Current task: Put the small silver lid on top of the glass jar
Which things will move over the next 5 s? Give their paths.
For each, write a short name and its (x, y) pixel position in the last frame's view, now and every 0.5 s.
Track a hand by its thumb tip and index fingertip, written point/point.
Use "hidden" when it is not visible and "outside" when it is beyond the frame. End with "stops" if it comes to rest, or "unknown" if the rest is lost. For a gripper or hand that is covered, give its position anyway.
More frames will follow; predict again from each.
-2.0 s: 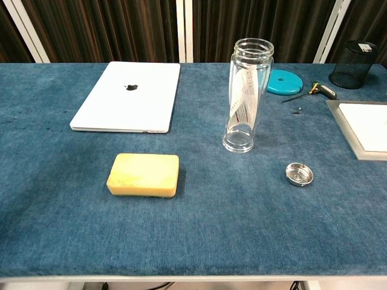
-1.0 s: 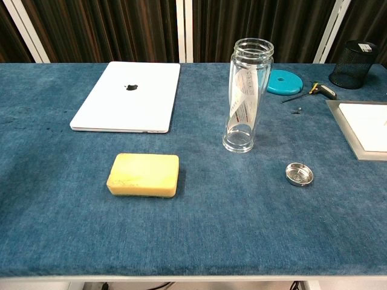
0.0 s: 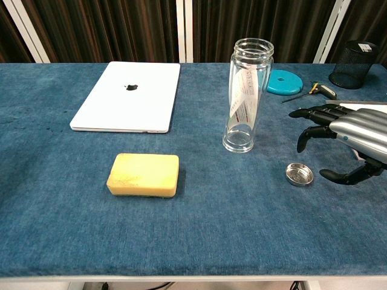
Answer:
small silver lid: (299, 175) (299, 175) (300, 175) (303, 178) (304, 177) (304, 175) (317, 146) (320, 57) (287, 13) (263, 28) (256, 35)
black and silver robot hand: (321, 172)/(299, 150) (311, 174)/(300, 161) (306, 176)/(299, 168) (304, 176)/(303, 170) (302, 174)/(304, 169) (304, 173)/(305, 168) (319, 144)/(320, 139) (325, 50)/(325, 45) (290, 4)/(289, 3) (263, 21)/(264, 15) (256, 27)/(256, 22)

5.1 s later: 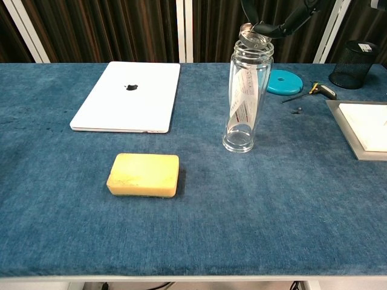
small silver lid: (255, 36) (253, 45) (252, 49) (253, 52) (255, 54) (253, 54) (253, 54) (253, 55) (252, 58) stops
black and silver robot hand: (255, 28)/(255, 23) (253, 36)/(252, 31) (251, 40)/(251, 35) (252, 44)/(251, 40) (254, 44)/(245, 38) (261, 38)/(237, 25) (273, 46)/(246, 29) (280, 63)/(254, 47) (275, 69)/(254, 56) (274, 61)/(255, 50) outside

